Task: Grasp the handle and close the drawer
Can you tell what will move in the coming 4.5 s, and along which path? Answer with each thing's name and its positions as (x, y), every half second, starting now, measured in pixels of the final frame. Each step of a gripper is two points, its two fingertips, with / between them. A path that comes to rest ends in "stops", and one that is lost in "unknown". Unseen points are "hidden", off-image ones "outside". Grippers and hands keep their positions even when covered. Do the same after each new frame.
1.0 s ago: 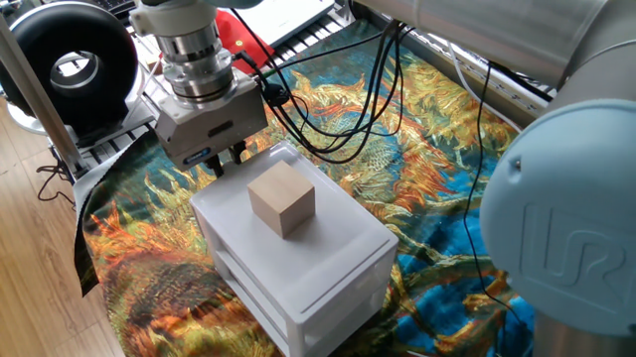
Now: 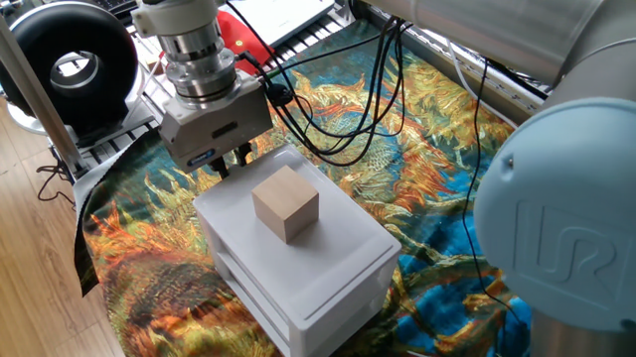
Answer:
gripper: (238, 178)/(242, 176) (234, 182)/(246, 175) (229, 186)/(253, 173) (216, 194)/(262, 167) (212, 185)/(257, 158) (211, 112)/(223, 106) (216, 75)/(227, 69) (206, 63)/(217, 58) (208, 60)/(211, 58) (216, 55)/(219, 53)

